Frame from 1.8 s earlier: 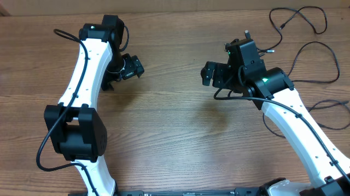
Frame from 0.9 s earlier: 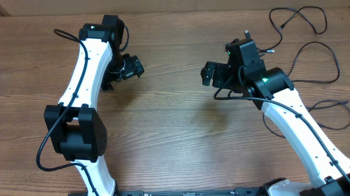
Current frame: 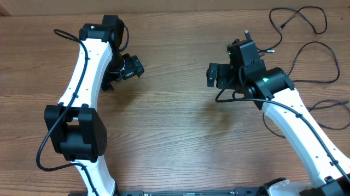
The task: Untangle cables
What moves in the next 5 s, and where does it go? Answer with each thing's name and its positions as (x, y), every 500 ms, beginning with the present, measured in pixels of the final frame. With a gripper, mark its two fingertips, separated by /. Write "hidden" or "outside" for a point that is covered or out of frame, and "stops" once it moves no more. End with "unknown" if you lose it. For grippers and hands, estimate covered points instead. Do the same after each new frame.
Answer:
robot's right gripper: (210, 75)/(238, 76) (243, 73)/(272, 79) (254, 98)/(281, 101) (256, 106)/(283, 106) (256, 107)/(284, 105) (256, 109)/(284, 108) stops

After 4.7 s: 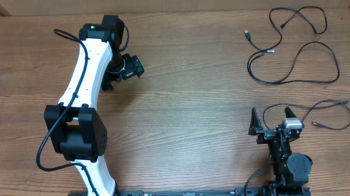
robot's left gripper: (114, 88)/(138, 76) (114, 88)/(138, 76) (114, 88)/(138, 76) (113, 89)/(137, 78) (116, 79)/(145, 71) (100, 108)/(128, 96) (93, 119)/(119, 104) (99, 116)/(123, 105) (100, 119)/(125, 112) (99, 122)/(125, 116) (100, 123)/(125, 119)

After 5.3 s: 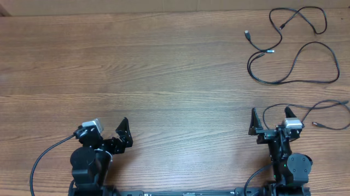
robot's left gripper: (100, 124)/(125, 119) (99, 124)/(125, 119) (100, 119)/(125, 116) (103, 117)/(129, 117) (98, 109)/(127, 112) (91, 112)/(121, 112) (89, 117)/(118, 113) stops

